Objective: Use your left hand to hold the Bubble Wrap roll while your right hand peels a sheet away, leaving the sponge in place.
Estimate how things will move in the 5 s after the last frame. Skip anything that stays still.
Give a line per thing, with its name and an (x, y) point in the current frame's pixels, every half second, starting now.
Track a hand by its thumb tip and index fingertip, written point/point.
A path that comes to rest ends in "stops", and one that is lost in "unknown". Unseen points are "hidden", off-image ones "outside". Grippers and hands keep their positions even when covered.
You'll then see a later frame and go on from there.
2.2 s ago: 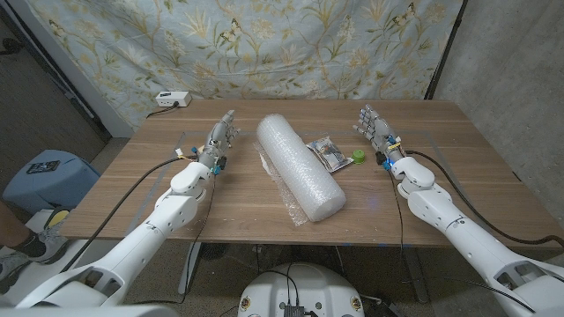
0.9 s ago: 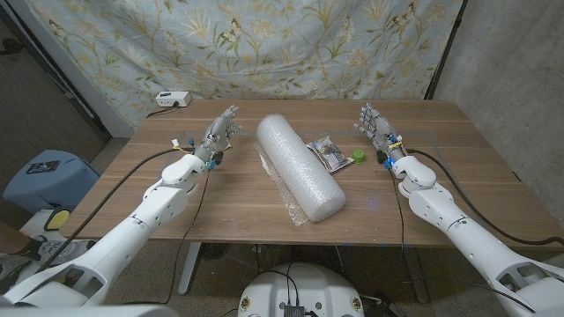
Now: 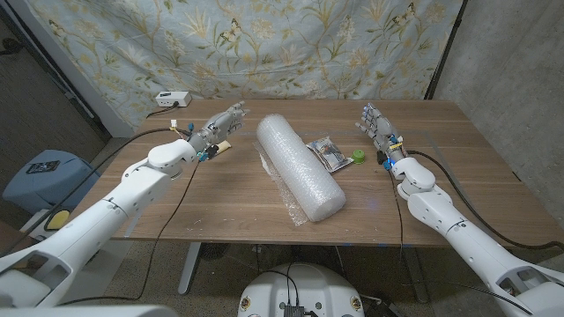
left robot hand: (243, 102)/(249, 110) (255, 100)/(258, 109) (264, 105)/(268, 107) (273, 110)/(278, 104) (281, 114)/(288, 102) (283, 117)/(294, 103) (289, 122)/(300, 107) (290, 127)/(305, 112) (292, 133)/(309, 118) (294, 139)/(314, 123) (293, 144)/(316, 128)
right robot hand: (369, 103)/(363, 108) (369, 103)/(363, 108) (371, 103)/(365, 108) (374, 104)/(367, 108) (376, 104)/(370, 108) (377, 104)/(371, 109) (381, 104)/(375, 111) (385, 106)/(380, 112) (389, 108)/(385, 114) (394, 110)/(390, 116) (397, 111)/(394, 118)

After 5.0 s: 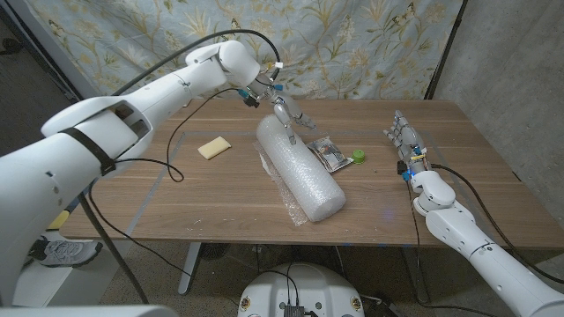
left robot hand: (293, 144)/(316, 128) (290, 150)/(316, 134) (288, 153)/(316, 139) (290, 154)/(319, 140) (293, 156)/(322, 143) (293, 159)/(323, 146) (293, 161)/(322, 149) (292, 161)/(320, 152) (291, 161)/(318, 153) (289, 164)/(315, 156) (286, 169)/(311, 160)
right robot hand: (397, 111)/(394, 118) (398, 111)/(395, 118) (397, 112)/(395, 120) (400, 114)/(397, 122) (404, 114)/(401, 123) (407, 115)/(405, 125) (409, 117)/(407, 126) (410, 117)/(409, 127) (411, 118)/(411, 129) (412, 119)/(413, 130) (413, 122)/(415, 134)

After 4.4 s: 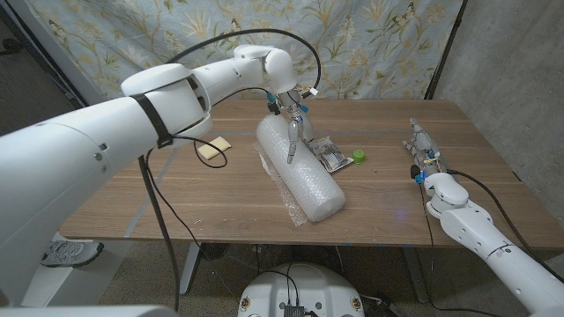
left robot hand: (289, 163)/(316, 155) (287, 168)/(312, 159) (284, 172)/(309, 162) (282, 175)/(310, 164) (279, 177)/(311, 166) (279, 176)/(309, 165) (280, 174)/(309, 162) (283, 170)/(310, 158) (285, 166)/(310, 153) (287, 161)/(309, 148) (290, 156)/(309, 142)
right robot hand: (412, 118)/(412, 129) (413, 121)/(414, 133) (414, 125)/(416, 136) (415, 128)/(417, 139) (416, 130)/(418, 142) (417, 131)/(418, 142) (416, 131)/(418, 142) (415, 130)/(418, 141) (413, 127)/(416, 138) (410, 122)/(412, 133) (408, 118)/(410, 129)

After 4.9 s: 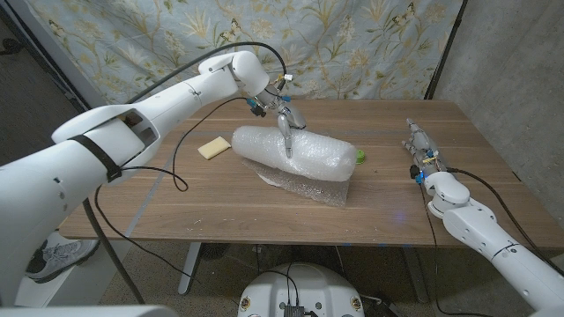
bubble wrap roll: (295, 159) (301, 153) (307, 146) (313, 141) (319, 136) (323, 130) (327, 124) (328, 119) (329, 117) (331, 119) (335, 124)
left robot hand: (289, 158)/(308, 144) (296, 152)/(312, 137) (303, 146)/(315, 131) (309, 139)/(318, 125) (316, 132)/(322, 120) (317, 123)/(323, 114) (318, 116)/(323, 109) (318, 110)/(323, 107) (316, 106)/(324, 108) (316, 107)/(327, 113) (318, 109)/(330, 119)

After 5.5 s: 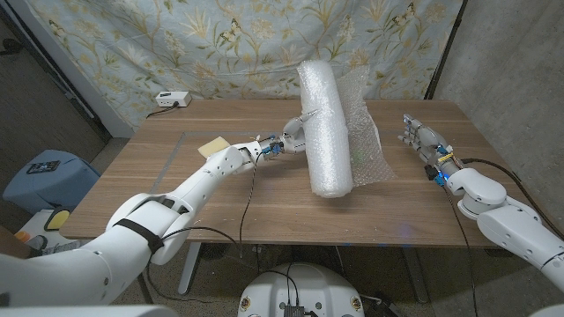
bubble wrap roll: (337, 129) (336, 134) (335, 137) (334, 139) (333, 142) stops
left robot hand: (318, 110)/(330, 123) (317, 113)/(330, 127) (315, 114)/(328, 130) (315, 116)/(328, 132) (315, 117)/(328, 134) (316, 118)/(328, 136) (317, 120)/(329, 139) stops
right robot hand: (405, 114)/(405, 122) (404, 113)/(402, 119) (402, 110)/(399, 116) (396, 109)/(394, 116) (391, 110)/(389, 117) (387, 109)/(386, 117) (384, 108)/(384, 117) (377, 113)/(379, 122) (371, 116)/(373, 125) (365, 120)/(369, 129) (360, 125)/(368, 134)

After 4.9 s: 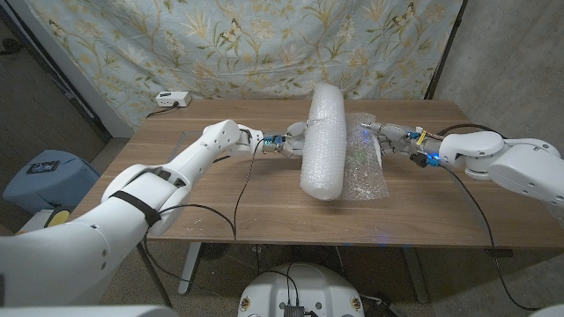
bubble wrap roll: (333, 144) (336, 144) (339, 144) (341, 144) (340, 143) (340, 142) (339, 141) (340, 140) (341, 137) stops
left robot hand: (322, 120)/(332, 137) (324, 120)/(335, 137) (327, 120)/(337, 137) (329, 119)/(339, 137) (329, 118)/(339, 136) (329, 118)/(338, 135) (329, 117)/(337, 134) (329, 116)/(337, 133) (330, 115)/(338, 131) stops
right robot hand: (360, 124)/(368, 133) (356, 128)/(366, 138) (354, 132)/(365, 141) (352, 135)/(364, 143) (352, 136)/(363, 142) (351, 137)/(362, 141) (351, 138)/(361, 140) (352, 139)/(361, 139) (354, 138)/(361, 137) stops

